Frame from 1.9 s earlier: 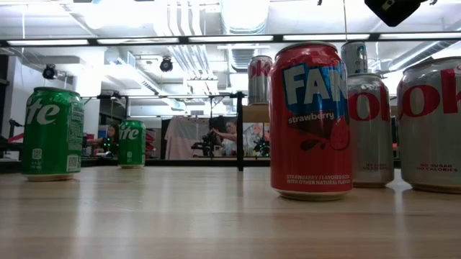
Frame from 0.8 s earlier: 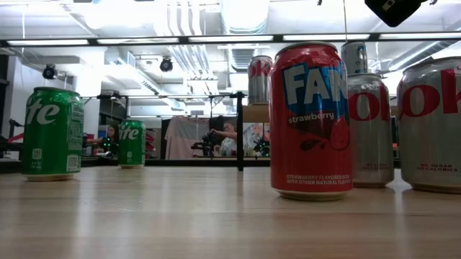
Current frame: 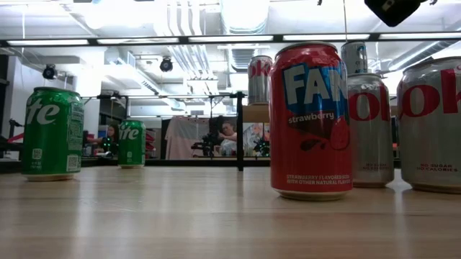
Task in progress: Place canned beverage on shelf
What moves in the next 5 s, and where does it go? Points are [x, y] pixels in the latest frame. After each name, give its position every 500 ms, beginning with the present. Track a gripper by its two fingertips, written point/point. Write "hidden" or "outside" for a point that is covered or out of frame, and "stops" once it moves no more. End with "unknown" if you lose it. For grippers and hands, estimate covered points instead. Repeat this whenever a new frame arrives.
slim silver Celsius Arctic Vibe can: hidden [158, 0] [185, 5] [221, 20] [249, 27] [275, 25] [272, 23] [269, 20] [274, 19] [292, 21] [326, 27]
robot's right gripper: outside outside outside outside outside outside [263, 15]/[261, 18] [255, 14]/[253, 21] [251, 14]/[250, 19] [278, 23]/[276, 30] [311, 29]/[315, 39]

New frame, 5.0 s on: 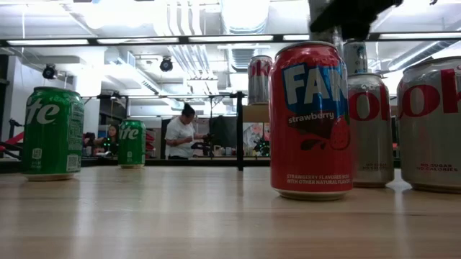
slim silver Celsius Arctic Vibe can: [326, 27] [353, 42] [359, 38] [326, 14] [296, 3] [279, 4] [265, 5] [263, 8] [262, 12] [272, 16] [301, 22]
robot's left gripper: outside outside outside outside outside [255, 28]/[268, 13] [258, 29]/[271, 15] [258, 31]/[268, 23] [252, 39]/[263, 33] [251, 40]/[263, 34] [250, 40]/[266, 31]
robot's right gripper: [311, 29]/[315, 39] [339, 46]/[346, 55] [352, 51]/[361, 59] outside/[306, 11] outside/[272, 1] outside outside outside outside outside outside

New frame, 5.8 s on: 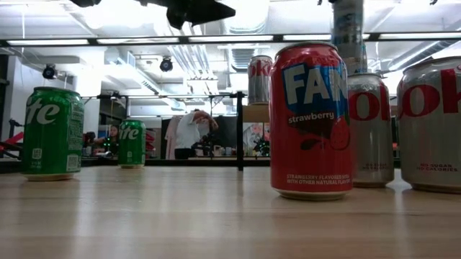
slim silver Celsius Arctic Vibe can: [348, 32] [362, 42] [376, 52] [373, 60] [368, 63] [365, 65] [363, 67] [360, 69] [356, 71] [353, 73] [353, 73]
robot's right gripper: [332, 3]/[340, 12] [351, 11]/[360, 18] [361, 36]/[371, 40] [354, 49]/[366, 51] [350, 51]/[362, 54] [348, 53]/[360, 56] [345, 54]/[358, 57] [342, 55]/[356, 58] [342, 59]/[356, 62] [335, 64]/[351, 66] [336, 62]/[354, 64]

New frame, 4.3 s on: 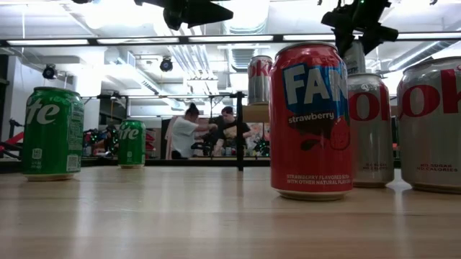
robot's left gripper: [231, 15]/outside [231, 16]/[241, 1] [231, 17]/[241, 0] [231, 17]/[241, 0] [231, 17]/[241, 0] [231, 17]/[242, 0] [231, 18]/[242, 1] outside/[240, 4] [206, 4]/[207, 4] outside outside
robot's right gripper: [336, 63]/[350, 66] [335, 64]/[353, 66] [336, 51]/[354, 54] [331, 26]/[346, 33] [338, 35]/[343, 37] [340, 34]/[340, 34] [343, 40]/[343, 40] [344, 23]/[344, 23] [340, 30]/[340, 30] [333, 42]/[334, 42] [329, 42]/[329, 42]

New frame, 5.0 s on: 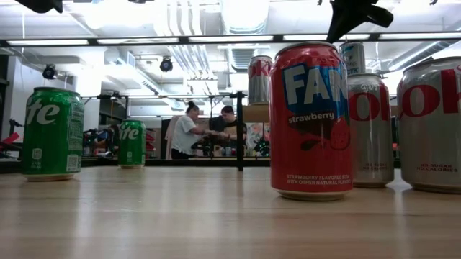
robot's right gripper: [329, 42]/[329, 42] [349, 46]/[349, 47] [359, 49]/[360, 49] [347, 45]/[347, 45] [353, 46]/[353, 46] [351, 27]/[352, 27] [334, 36]/[334, 36] [340, 40]/[340, 40] [339, 43]/[339, 43] [342, 45]/[342, 45] [342, 45]/[342, 45]

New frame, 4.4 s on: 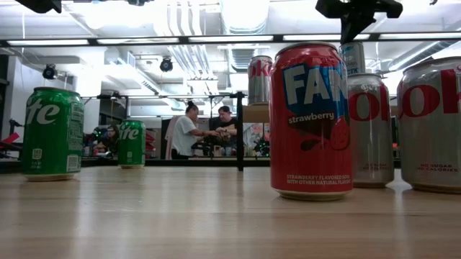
robot's right gripper: [343, 45]/[343, 45] [342, 45]/[342, 45] [330, 39]/[330, 39] [319, 50]/[319, 50] [329, 51]/[329, 51] [332, 51]/[332, 51] [332, 49]/[333, 48] [327, 34]/[328, 34] [352, 38]/[352, 38] stops

